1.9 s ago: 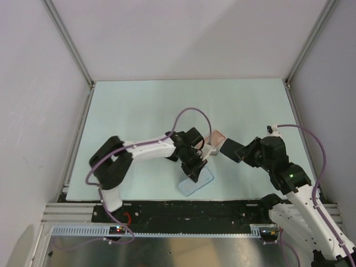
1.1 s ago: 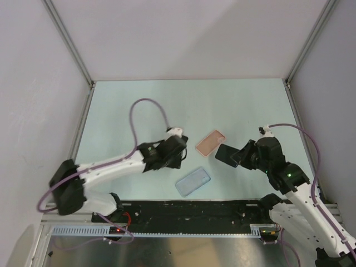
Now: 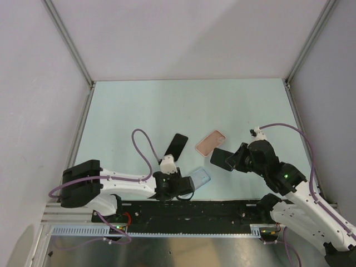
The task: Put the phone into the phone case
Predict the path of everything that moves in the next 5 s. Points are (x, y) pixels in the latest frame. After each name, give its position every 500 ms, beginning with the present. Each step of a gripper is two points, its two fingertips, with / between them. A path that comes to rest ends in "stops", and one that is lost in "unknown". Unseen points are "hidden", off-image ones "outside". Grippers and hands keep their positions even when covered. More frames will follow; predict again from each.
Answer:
black phone: (226, 161) (224, 163) (213, 167) (207, 170) (202, 173) (198, 175) (198, 173) (195, 169) (194, 168) (195, 170) (198, 172)
light blue phone case: (193, 182) (195, 180) (195, 176) (195, 179) (196, 182) (196, 183) (196, 181) (195, 173) (194, 171) (195, 172) (197, 173)
robot's left gripper: (176, 185)/(182, 184) (175, 180)/(175, 180) (179, 167)/(179, 167) (176, 168)/(182, 170) (174, 172)/(175, 172) (182, 171)/(182, 171) (174, 176)/(174, 176) (172, 174)/(172, 174) (175, 171)/(175, 171) (177, 172)/(177, 172) (179, 173)/(179, 173)
robot's right gripper: (227, 160)/(228, 160) (227, 161)/(227, 161) (215, 167)/(215, 167) (205, 176)/(206, 176) (205, 174)/(205, 174) (201, 175)/(202, 175) (204, 174)/(204, 174) (198, 168)/(198, 169) (196, 167)/(196, 168) (199, 169)/(201, 170) (204, 171)/(208, 173)

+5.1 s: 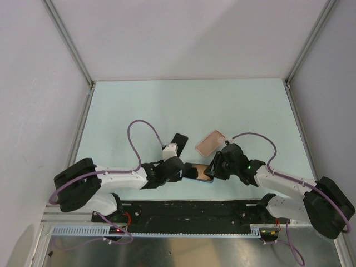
robot's left gripper: (179, 173)/(179, 173) (181, 173)/(181, 173) (182, 173)/(182, 173) (184, 173)/(184, 173) (186, 174)/(186, 174) (187, 174)/(187, 174) (186, 170)/(186, 170) (190, 184)/(190, 184) (192, 184)/(192, 184) (189, 178)/(189, 178) (189, 169)/(189, 169)
robot's right gripper: (205, 172)/(210, 174) (211, 171)/(218, 174) (213, 173)/(221, 175) (213, 177)/(218, 178) (214, 178)/(216, 179) (214, 179)/(215, 179) (212, 177)/(217, 177) (214, 161)/(219, 161) (212, 164)/(216, 164) (209, 171)/(211, 171) (207, 181)/(209, 181)

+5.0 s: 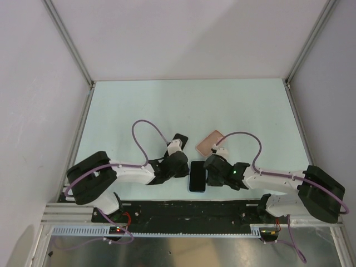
robot's left gripper: (189, 169)/(189, 169) (183, 175)/(183, 175) (187, 182)/(187, 182) (188, 182)/(188, 182) (188, 182)/(188, 182) (188, 182)/(188, 182) (188, 180)/(188, 180) (191, 185)/(191, 185) (197, 197)/(197, 197) (193, 199)/(193, 199) (192, 193)/(192, 193)
robot's right gripper: (207, 181)/(209, 181) (204, 183)/(207, 183) (204, 187)/(206, 187) (205, 188)/(205, 188) (205, 188)/(205, 188) (203, 189)/(203, 189) (196, 187)/(196, 187) (212, 160)/(216, 160) (210, 161)/(212, 162) (205, 159)/(207, 159) (203, 160)/(204, 160)

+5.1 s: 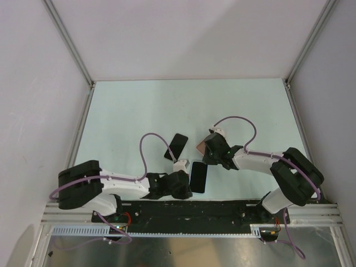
black phone: (198, 177) (201, 174) (202, 167) (202, 167) (202, 167) (202, 167) (202, 167) (202, 167) (202, 167) (202, 167) (199, 166)
light blue phone case: (198, 177) (201, 174) (202, 167) (202, 167) (202, 167) (202, 167) (202, 167) (202, 167) (202, 167) (202, 167) (199, 166)
robot's left gripper: (192, 193)/(192, 193) (190, 189)/(190, 189) (184, 171)/(184, 171) (182, 171)/(182, 171) (182, 171)/(182, 171) (182, 171)/(182, 171) (181, 171)/(181, 171) (182, 166)/(186, 166) (193, 159)/(208, 169) (197, 161)/(208, 174) (197, 163)/(206, 173)
robot's right gripper: (203, 160)/(204, 160) (210, 162)/(211, 162) (219, 168)/(224, 169) (220, 164)/(225, 165) (220, 161)/(225, 162) (217, 162)/(220, 163) (217, 163)/(219, 163) (216, 163)/(219, 163) (223, 147)/(237, 153) (228, 151)/(241, 158) (227, 151)/(240, 158)

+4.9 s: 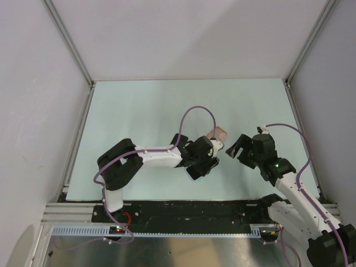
black phone: (202, 167) (181, 155) (161, 143) (152, 138) stops
light blue phone case: (202, 167) (181, 155) (161, 143) (152, 138) stops
pink phone case: (213, 140) (213, 140) (213, 140) (213, 140) (213, 140) (212, 145) (211, 156) (210, 163) stops
robot's left gripper: (200, 162)/(208, 172) (181, 155)/(191, 163) (148, 134)/(161, 136) (145, 137)/(158, 138) (145, 136)/(161, 138) (144, 134)/(161, 136) (166, 144)/(183, 148) (168, 144)/(184, 149) (171, 143)/(185, 148) (171, 144)/(183, 148) (174, 150)/(186, 153)
robot's right gripper: (227, 151)/(240, 158) (226, 151)/(238, 157) (222, 153)/(234, 159) (218, 144)/(229, 149) (219, 140)/(226, 143) (220, 143)/(220, 143) (220, 159)/(220, 159) (219, 163)/(219, 163) (215, 162)/(221, 164) (215, 156)/(224, 160) (221, 168)/(225, 170)

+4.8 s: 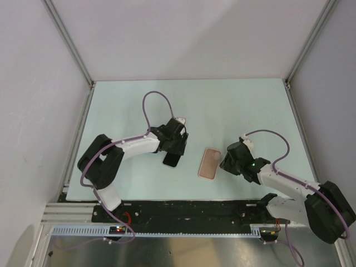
smaller black phone: (175, 153) (185, 155) (188, 157) (196, 160) (198, 159) (200, 160) stops
pink phone case: (210, 164) (210, 164) (205, 161) (204, 161) stops
robot's left gripper: (171, 149)/(183, 152) (182, 150)/(194, 154) (183, 152)/(195, 156) (194, 154)/(204, 161) (197, 153)/(207, 161) (198, 155)/(208, 163) (200, 155)/(210, 164) (202, 156)/(212, 164) (200, 153)/(211, 161) (201, 153)/(213, 162) (198, 144)/(213, 153)
robot's right gripper: (221, 165)/(226, 167) (219, 169)/(221, 170) (208, 168)/(210, 169) (227, 152)/(229, 153) (221, 151)/(223, 152) stops

